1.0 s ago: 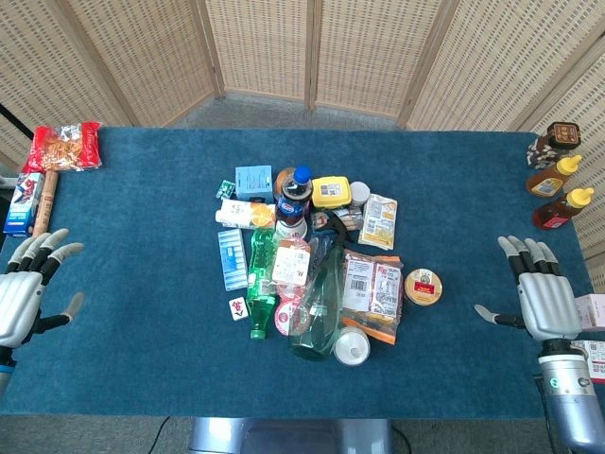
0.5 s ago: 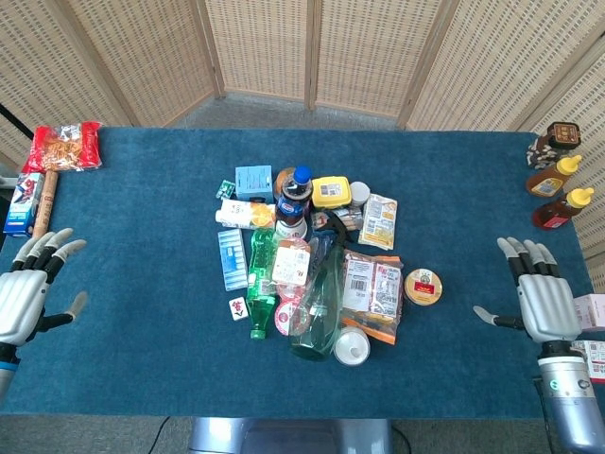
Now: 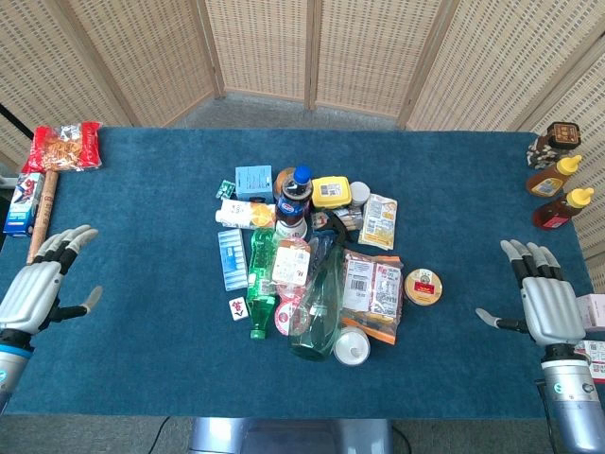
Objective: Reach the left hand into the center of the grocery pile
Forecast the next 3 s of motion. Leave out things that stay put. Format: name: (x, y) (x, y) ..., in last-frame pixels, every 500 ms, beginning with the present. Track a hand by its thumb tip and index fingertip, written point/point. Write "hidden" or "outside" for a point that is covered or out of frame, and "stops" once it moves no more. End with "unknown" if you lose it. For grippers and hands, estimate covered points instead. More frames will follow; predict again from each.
left robot hand: (100, 288)/(97, 232) (170, 265)/(162, 204) (239, 245)/(229, 183) (280, 233)/(269, 173) (300, 222)/(289, 166) (310, 213)/(301, 165) (306, 199)/(299, 169)
right robot hand: (476, 310)/(502, 241) (486, 313)/(514, 244) (502, 316)/(536, 247) (516, 320)/(554, 251) (528, 325)/(571, 256) (536, 331)/(582, 262) (538, 333)/(585, 264)

